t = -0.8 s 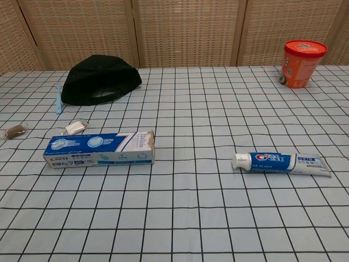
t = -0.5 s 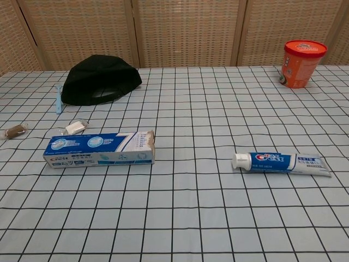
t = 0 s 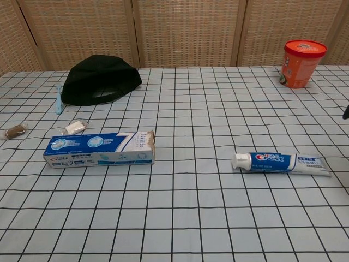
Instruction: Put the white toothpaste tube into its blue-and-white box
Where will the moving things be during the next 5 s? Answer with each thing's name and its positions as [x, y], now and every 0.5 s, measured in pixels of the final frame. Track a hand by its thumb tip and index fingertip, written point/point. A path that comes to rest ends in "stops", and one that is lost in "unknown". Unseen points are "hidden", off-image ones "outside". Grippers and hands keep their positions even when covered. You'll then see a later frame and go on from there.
white and blue toothpaste tube: [281, 163] [281, 163] [281, 163] [283, 165] [294, 153] [316, 135] [320, 133] [323, 124] [325, 96] [325, 31] [304, 3]
blue-and-white toothpaste box: [100, 150] [100, 150] [100, 150] [100, 150] [100, 150] [100, 150] [100, 150] [97, 144] [106, 109] [116, 91] [127, 86]
left robot hand: outside outside outside outside outside [40, 146]/[70, 85] [78, 160]/[98, 123] [86, 158]/[96, 129] [95, 129]/[98, 98] [104, 117]/[105, 80] [114, 114]/[115, 74]
right robot hand: [348, 156]/[344, 118] [314, 176]/[292, 142] [298, 181]/[280, 152] [294, 178]/[286, 154] [302, 164]/[295, 141] [328, 148]/[322, 124] [333, 144]/[327, 121] [335, 135]/[330, 112] [341, 106]/[336, 82] outside outside

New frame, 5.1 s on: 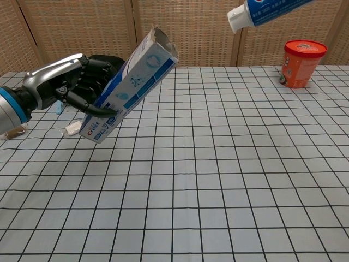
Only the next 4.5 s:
white and blue toothpaste tube: [299, 0] [275, 0] [262, 10] [255, 20] [253, 34] hidden hidden hidden hidden hidden
blue-and-white toothpaste box: [130, 85] [139, 84] [145, 88] [153, 91] [168, 91] [184, 82] [180, 77] [146, 97] [117, 126] [111, 144]
left robot hand: [116, 114]/[117, 74] [125, 112]/[127, 73] [131, 116]/[132, 76] [137, 117]/[139, 78] [151, 118]/[151, 79] [168, 114]/[164, 75] [168, 108]/[162, 69] [133, 120]/[134, 82] [109, 139]/[115, 109] [98, 126]/[112, 75]
right robot hand: outside outside outside [271, 27]/[259, 4] [259, 45]/[246, 20] [247, 47]/[226, 16] outside outside outside outside

